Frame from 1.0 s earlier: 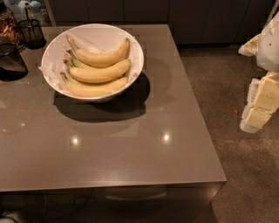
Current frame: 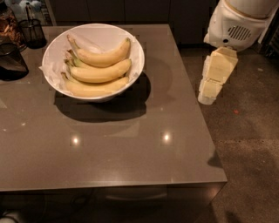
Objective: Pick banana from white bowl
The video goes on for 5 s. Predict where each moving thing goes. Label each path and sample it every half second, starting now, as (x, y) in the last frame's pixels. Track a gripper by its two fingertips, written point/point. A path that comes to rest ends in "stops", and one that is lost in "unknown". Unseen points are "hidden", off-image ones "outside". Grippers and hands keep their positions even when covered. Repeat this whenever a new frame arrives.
robot gripper: (206, 102)/(206, 41) (193, 95)/(193, 39) (181, 89)/(180, 37) (163, 80)/(161, 33) (144, 71)/(142, 29) (136, 69)/(134, 30) (126, 64)/(125, 29) (115, 59)/(116, 29) (110, 68)/(111, 37) (110, 75)/(110, 46) (110, 79)/(111, 53)

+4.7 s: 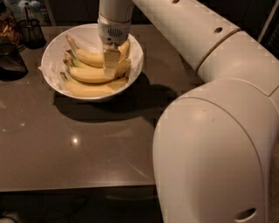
yellow banana: (99, 73) (99, 73) (99, 73) (100, 73) (102, 73) (101, 71) (101, 69) (100, 67) (97, 65) (94, 62) (91, 61)
robot gripper: (109, 78)/(110, 49) (110, 80)/(111, 55) (111, 81)/(111, 59) (112, 81)/(111, 63) (112, 81)/(112, 66) (111, 78)/(111, 64) (111, 76)/(110, 62) (109, 74)/(108, 60) (106, 72)/(104, 59) (104, 69)/(101, 56) (103, 69)/(100, 55)

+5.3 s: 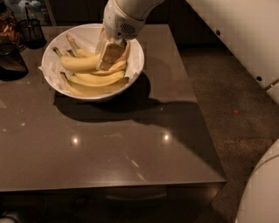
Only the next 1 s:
yellow banana: (90, 61) (85, 66) (80, 70)
robot gripper: (102, 70)/(99, 55) (97, 76)/(94, 59) (92, 83)/(90, 64)

